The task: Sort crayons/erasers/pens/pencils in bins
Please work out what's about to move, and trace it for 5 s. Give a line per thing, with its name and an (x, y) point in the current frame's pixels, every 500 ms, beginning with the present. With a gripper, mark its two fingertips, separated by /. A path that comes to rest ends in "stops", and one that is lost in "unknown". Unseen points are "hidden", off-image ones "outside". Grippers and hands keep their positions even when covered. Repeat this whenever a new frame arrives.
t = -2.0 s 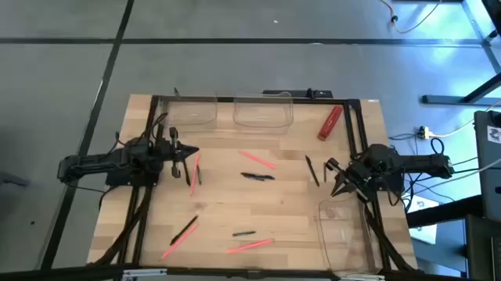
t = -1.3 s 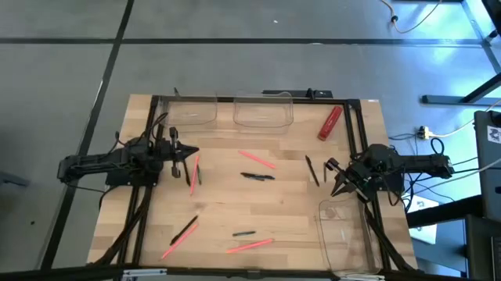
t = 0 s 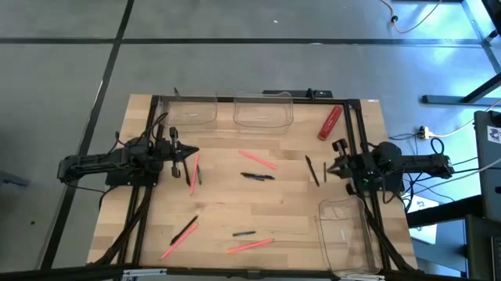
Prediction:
robot's left gripper: (199, 150)/(199, 150) (191, 141)/(191, 141) (193, 136)/(193, 136) (195, 158)/(195, 158) stops
robot's right gripper: (327, 170)/(326, 169) (325, 164)/(325, 163) (326, 161)/(325, 160) (320, 165)/(320, 164) stops

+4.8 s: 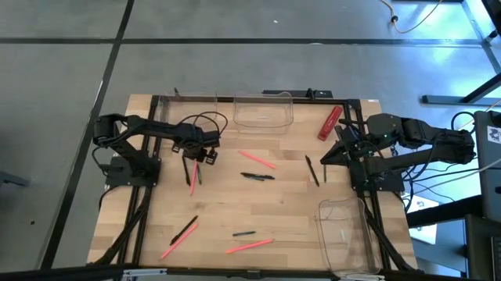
pink pencil: (194, 176) (195, 173) (195, 169) (194, 149) (192, 129) (191, 108) (190, 111) (194, 119) (197, 126) hidden (197, 126)
robot's left gripper: (195, 158)/(199, 159) (197, 158)/(197, 159) (207, 151)/(208, 152) (213, 121)/(213, 121) (207, 100)/(207, 101) (207, 105)/(207, 106) (207, 109)/(207, 110) (208, 106)/(208, 109) (214, 104)/(216, 107) (216, 130)/(217, 134) (218, 142)/(218, 146)
robot's right gripper: (320, 163)/(320, 162) (320, 163)/(320, 162) (320, 163)/(320, 162) (320, 163)/(320, 162) (320, 163)/(320, 162) (316, 141)/(317, 140) (318, 133)/(318, 132) (318, 133)/(318, 132) (314, 128)/(314, 127) (297, 147)/(297, 147) (294, 164)/(294, 164)

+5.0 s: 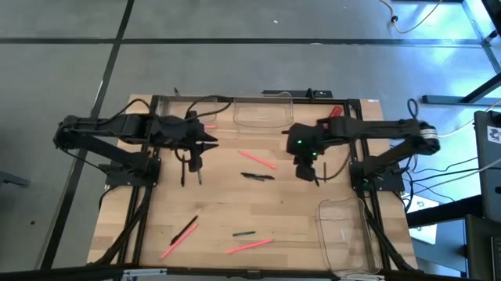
black pen: (258, 176) (258, 176) (258, 176) (258, 176) (258, 176) (258, 176) (258, 176) (258, 176) (257, 175) (253, 172) (249, 160)
robot's left gripper: (218, 142)/(218, 146) (215, 152)/(215, 157) (208, 157)/(208, 161) (208, 157)/(208, 161) (208, 157)/(208, 162) (208, 157)/(209, 162) (208, 157)/(209, 162) (208, 157)/(209, 162) (208, 157)/(209, 162) (208, 157)/(208, 162) (209, 153)/(209, 157)
robot's right gripper: (294, 164)/(294, 164) (276, 169)/(277, 163) (267, 179)/(267, 174) (266, 180)/(265, 175) (265, 178)/(265, 172) (264, 179)/(264, 173) (264, 181)/(264, 175) (264, 181)/(264, 175) (264, 178)/(264, 177) (256, 176)/(257, 174) (253, 158)/(254, 155)

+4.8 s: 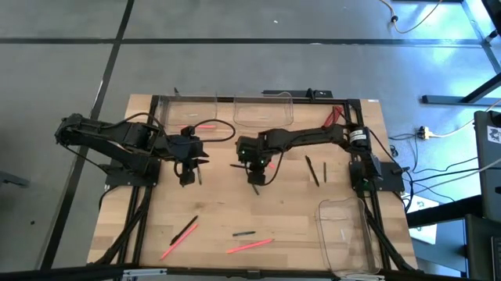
black pen: (247, 168) (254, 147) (261, 127) (265, 116) (264, 120) (263, 124) stops
robot's left gripper: (208, 157)/(209, 161) (209, 150)/(209, 154) (208, 133)/(210, 136) (207, 127)/(209, 130) (207, 126)/(209, 130) (207, 126)/(209, 130) (207, 126)/(209, 130) (209, 126)/(211, 130) (222, 140)/(222, 144) (223, 147)/(223, 151) (223, 146)/(223, 150)
robot's right gripper: (253, 169)/(253, 167) (257, 135)/(257, 133) (266, 115)/(267, 113) (270, 118)/(270, 117) (269, 118)/(269, 116) (269, 116)/(271, 111) (280, 109)/(283, 105) (308, 131)/(313, 129) (320, 158)/(325, 157) (322, 170)/(327, 169) (323, 172)/(328, 171)

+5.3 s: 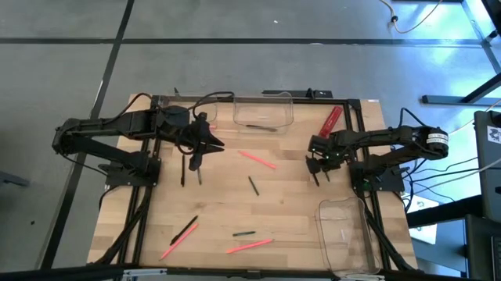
dark green crayon: (326, 173) (324, 169) (322, 165) (336, 204) (341, 229) (337, 233) (333, 231) stops
robot's left gripper: (224, 146)/(224, 150) (224, 146)/(224, 150) (224, 146)/(224, 150) (224, 148)/(223, 152) (222, 163)/(219, 166) (222, 163)/(220, 167) (222, 162)/(220, 166) (224, 159)/(222, 163) (219, 147)/(219, 150) (196, 152)/(198, 154) (192, 178)/(195, 179)
robot's right gripper: (326, 172)/(326, 172) (322, 169)/(323, 168) (318, 165)/(320, 164) (335, 204)/(336, 203) (338, 230)/(339, 229) (334, 228)/(335, 227) (332, 229)/(334, 228) (327, 231)/(332, 228) (322, 219)/(326, 215) (310, 180)/(314, 174) (305, 170)/(308, 163)

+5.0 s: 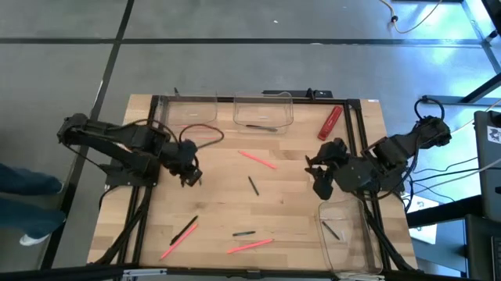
robot's left gripper: (192, 178)/(195, 179) (195, 222)/(198, 224) (197, 232)/(200, 234) (196, 230)/(198, 232) (198, 229)/(200, 231) (200, 223)/(204, 228) (196, 226)/(199, 231) (194, 226)/(197, 230) stops
robot's right gripper: (305, 170)/(308, 163) (297, 178)/(296, 170) (299, 181)/(296, 173) stops

